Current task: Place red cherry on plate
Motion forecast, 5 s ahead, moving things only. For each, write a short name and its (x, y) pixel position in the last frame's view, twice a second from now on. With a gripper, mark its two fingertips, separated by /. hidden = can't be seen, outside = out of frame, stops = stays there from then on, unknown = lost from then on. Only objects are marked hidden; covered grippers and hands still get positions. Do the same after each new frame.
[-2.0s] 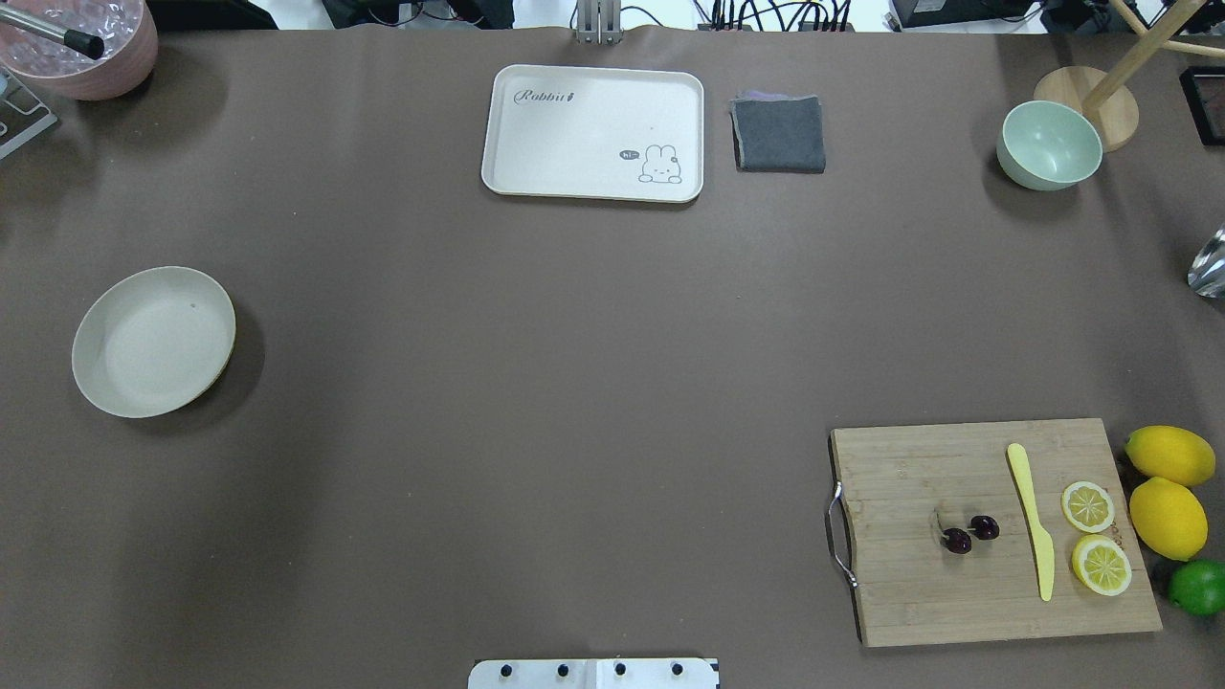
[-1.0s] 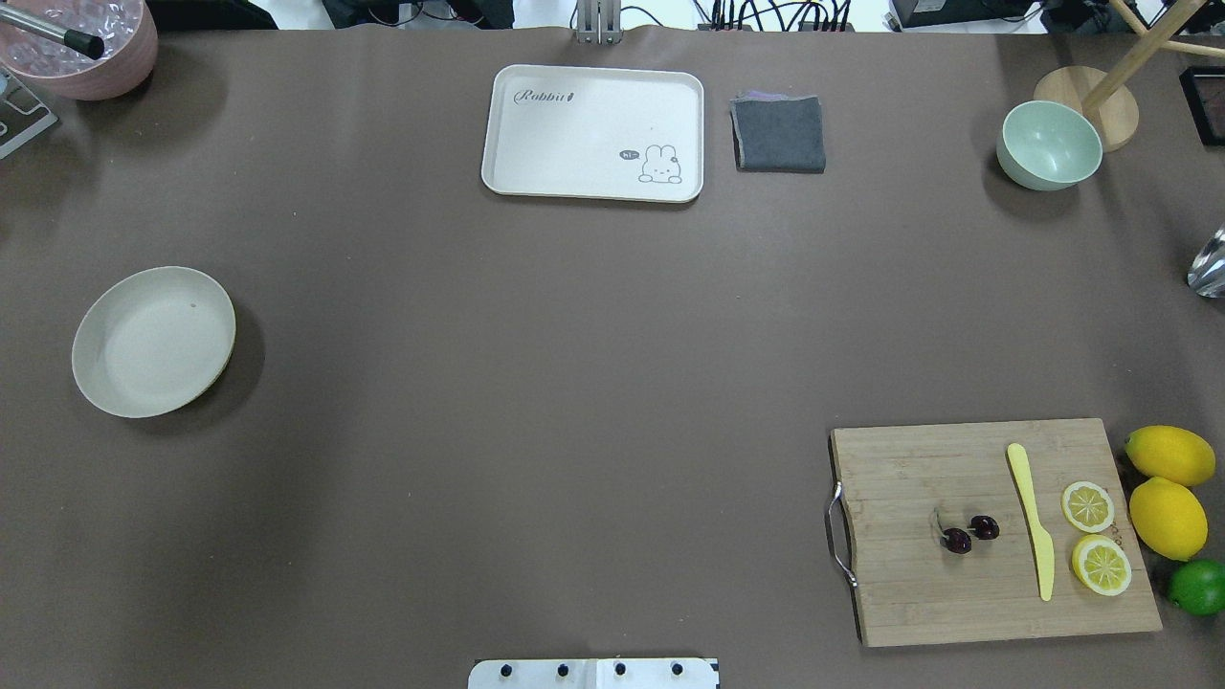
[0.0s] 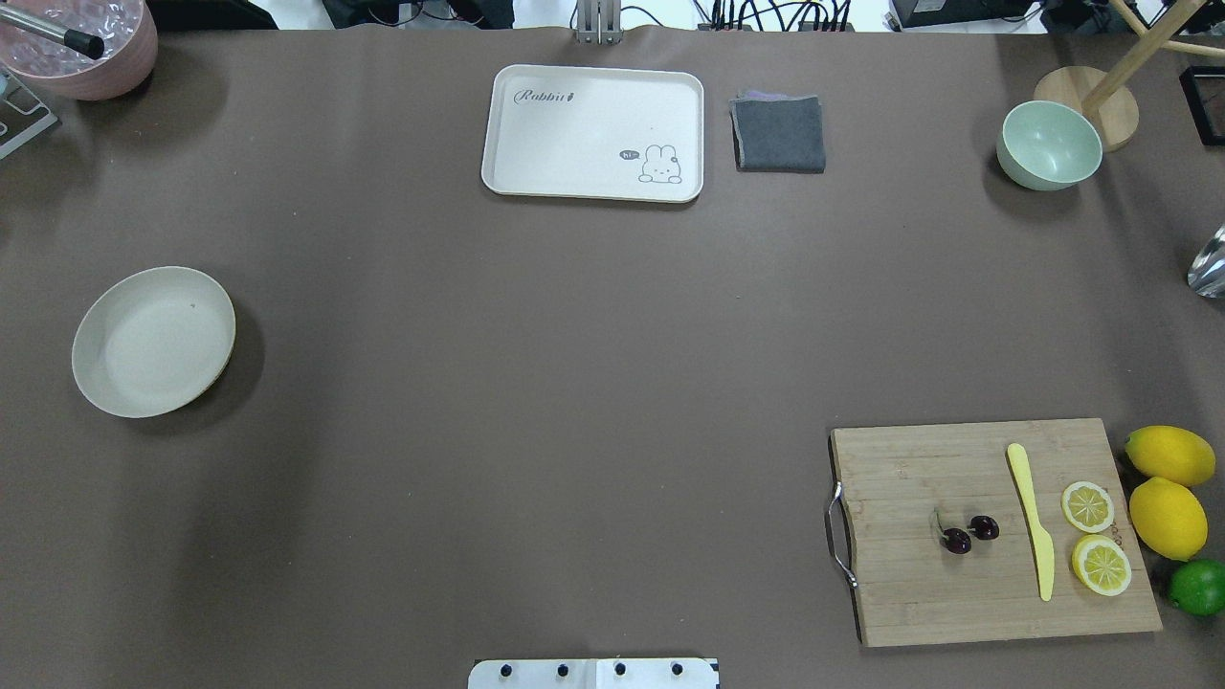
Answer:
round cream plate: (153, 341) (153, 341) (153, 341) (153, 341) (153, 341) (199, 319) (247, 296) (429, 268) (559, 351) (605, 385) (605, 387)
robot's left gripper: outside outside outside/(49, 288) (77, 307)/(127, 321) (87, 328)/(113, 336) (110, 331)/(112, 332) (184, 286)/(186, 286) (375, 267)/(378, 267) (520, 356)/(523, 356) (527, 369)/(538, 370) (386, 248)/(443, 245)
robot's right gripper: outside outside outside (1223, 340)/outside (1219, 340)/outside (1219, 340)/outside (1218, 339)/outside (1218, 339)/outside (1219, 341)/outside (1213, 338)/outside (1136, 345)/(1208, 349)

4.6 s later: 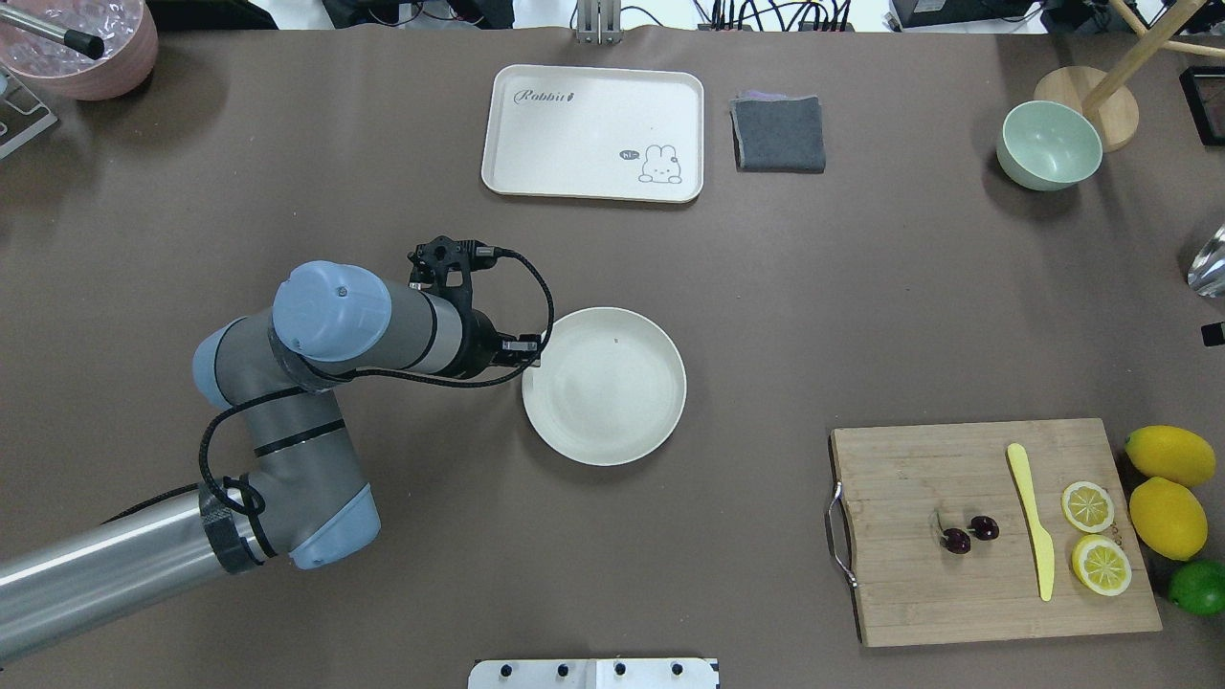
pair of dark red cherries: (968, 534) (968, 534) (968, 534) (968, 534) (968, 534) (968, 534) (968, 534) (959, 536) (943, 532) (938, 519) (938, 515)
robot's left gripper: (518, 355)/(535, 355) (316, 212)/(386, 211) outside/(59, 146) outside outside stops
robot's right gripper: (1205, 337)/outside (1115, 352)/(1187, 357) (1031, 392)/(1106, 396) (944, 417)/(1021, 413) (905, 460)/(977, 450) (925, 507)/(994, 493) (924, 539)/(987, 523) (925, 555)/(977, 539) (935, 549)/(968, 539) (942, 542)/(962, 536) (931, 524)/(953, 519)

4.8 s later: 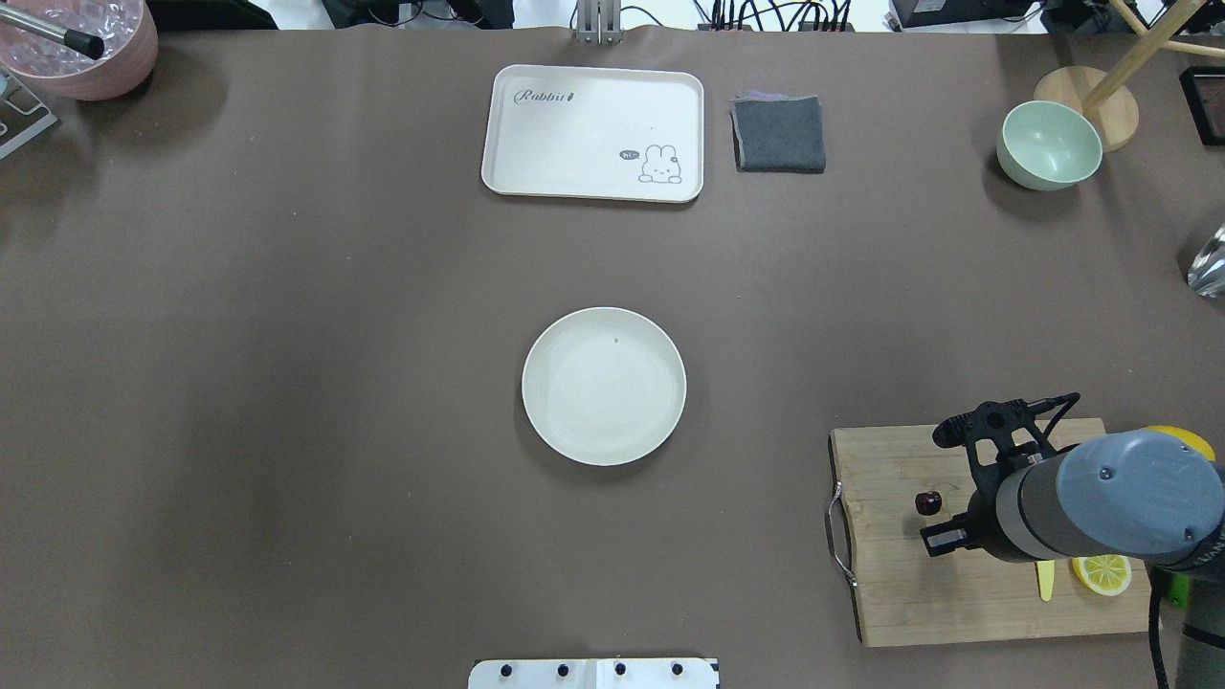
pair of dark red cherries: (938, 515) hidden hidden hidden (607, 410) stops
robot's right gripper: (942, 536)/(963, 530) (881, 506)/(904, 501) (739, 464)/(762, 460) (623, 415)/(644, 415) (591, 405)/(623, 408) (604, 378)/(679, 386) (833, 272)/(915, 268) (1096, 250)/(1178, 233) outside outside outside

